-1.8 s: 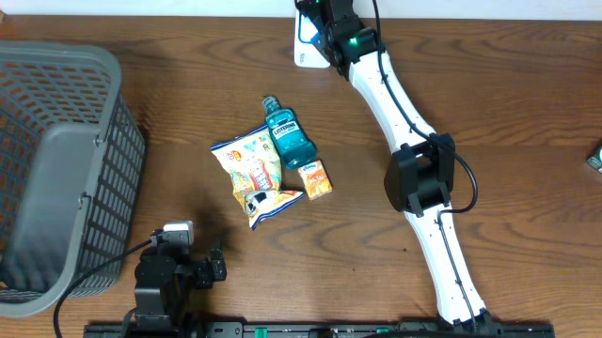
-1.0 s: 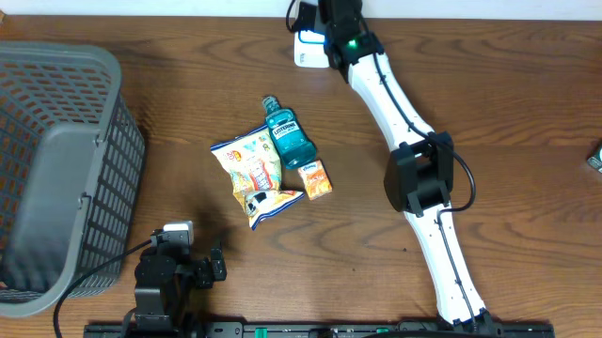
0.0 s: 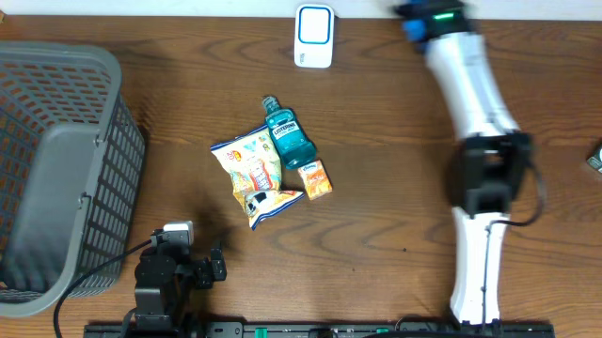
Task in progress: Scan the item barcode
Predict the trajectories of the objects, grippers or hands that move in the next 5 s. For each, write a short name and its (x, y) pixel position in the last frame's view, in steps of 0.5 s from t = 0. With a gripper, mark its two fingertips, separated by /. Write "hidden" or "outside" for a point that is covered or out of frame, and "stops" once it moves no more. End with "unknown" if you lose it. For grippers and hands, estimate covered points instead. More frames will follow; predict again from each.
mint green packet: hidden (596, 137) (589, 131) stops
orange tissue pack: (315, 179) (315, 179) (315, 179) (315, 179) (315, 179) (315, 179) (315, 179) (315, 179) (311, 178) (331, 218) (340, 246)
robot's right gripper: (474, 26)/(475, 25) outside (558, 107)/(600, 130) (374, 79)/(410, 85) (328, 165)/(357, 166) (359, 185)/(407, 186) (327, 178)/(354, 188) (316, 180)/(332, 192) (319, 184)/(319, 184) (343, 219)/(343, 219) (353, 260)/(353, 260)

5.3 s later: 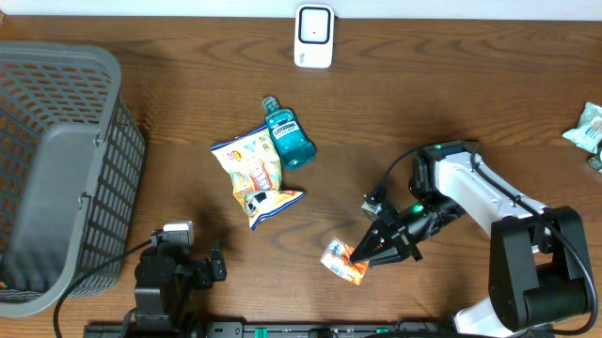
orange tissue pack: (344, 261) (335, 186) (325, 112) (341, 79) (363, 57) (384, 34) (457, 84) (543, 152) (578, 179) stops
robot's right gripper: (354, 262)/(354, 262) (336, 206)/(336, 206) (332, 107)/(332, 107) (332, 26)/(332, 26) (326, 9)/(326, 9) (377, 33)/(377, 33) (555, 98)/(555, 98) (579, 164)/(597, 178) (531, 95)/(565, 130) (337, 92)/(380, 93) (272, 123)/(312, 107)

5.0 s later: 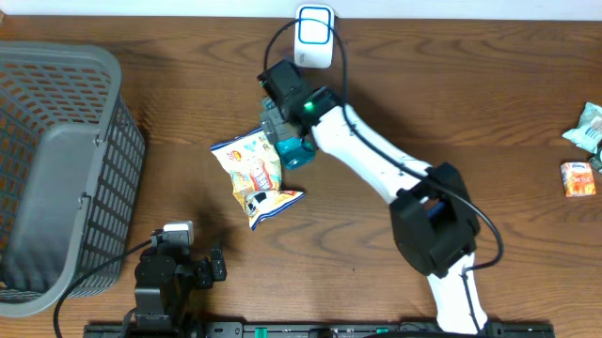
blue mouthwash bottle: (289, 134) (288, 134) (303, 137) (337, 145) (352, 152) stops
robot's right gripper: (272, 123)/(312, 107) (272, 142)/(305, 125) (299, 146)/(316, 138) (335, 162)/(347, 158) (352, 164)/(362, 161) (348, 165)/(369, 159) (341, 162)/(374, 152) (340, 147)/(381, 136) (378, 127)/(437, 111) (350, 162)/(395, 150) (340, 179)/(372, 168)

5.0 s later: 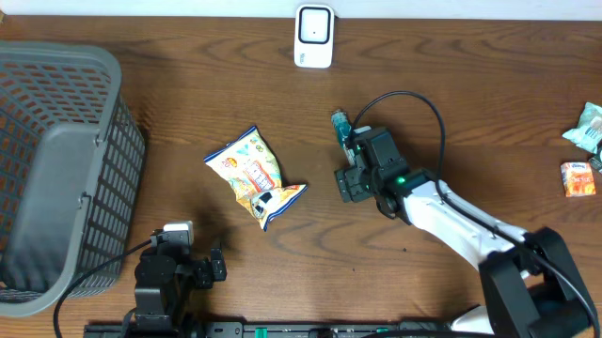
blue mouthwash bottle: (353, 149) (353, 149) (355, 155) (338, 160) (334, 189) (323, 168) (310, 107) (303, 52) (303, 9) (313, 9) (420, 8)
robot's right gripper: (339, 178)/(372, 167) (354, 177)/(365, 173) (361, 184)/(371, 180) (350, 194)/(359, 186) (346, 230)/(351, 219) (343, 208)/(348, 194) (329, 115)/(336, 101) (330, 64)/(335, 54) (325, 15)/(329, 5) (337, 16)/(340, 7) (438, 16)/(445, 4)

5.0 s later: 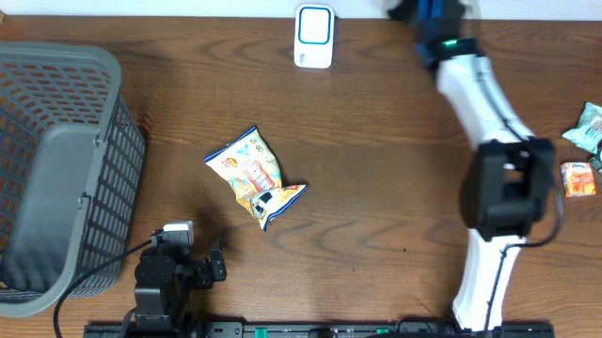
blue mouthwash bottle: (428, 8) hidden (563, 115) (564, 127) stops
yellow snack bag: (255, 177) (255, 177) (255, 177) (255, 177) (255, 177) (253, 178) (248, 182) (257, 186) (293, 193) (314, 174) (317, 194)
robot's right gripper: (446, 18)/(454, 6) (549, 94)/(563, 87) (559, 129)/(575, 127) (541, 114)/(592, 118) (354, 74)/(385, 79) (236, 160)/(273, 135) (222, 198)/(254, 168) (245, 202)/(267, 180) (283, 197)/(286, 195) (313, 155)/(314, 155) (297, 199)/(297, 199)

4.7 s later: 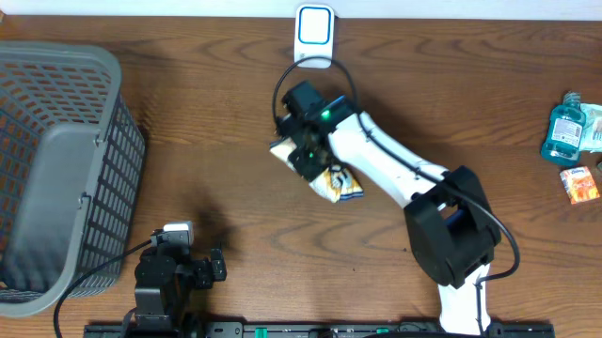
yellow snack bag: (317, 169) (317, 210) (339, 240) (354, 257) (344, 214) (357, 136) (353, 97) (350, 57) (383, 39) (470, 73) (525, 116)
robot's right gripper: (307, 168)/(307, 168) (303, 215)/(303, 215) (308, 226)/(308, 226) (338, 274)/(338, 274) (319, 203)/(319, 203) (363, 121)/(363, 121) (360, 60)/(360, 60) (342, 22)/(342, 22) (352, 39)/(352, 39) (486, 59)/(486, 59) (522, 101)/(537, 101)

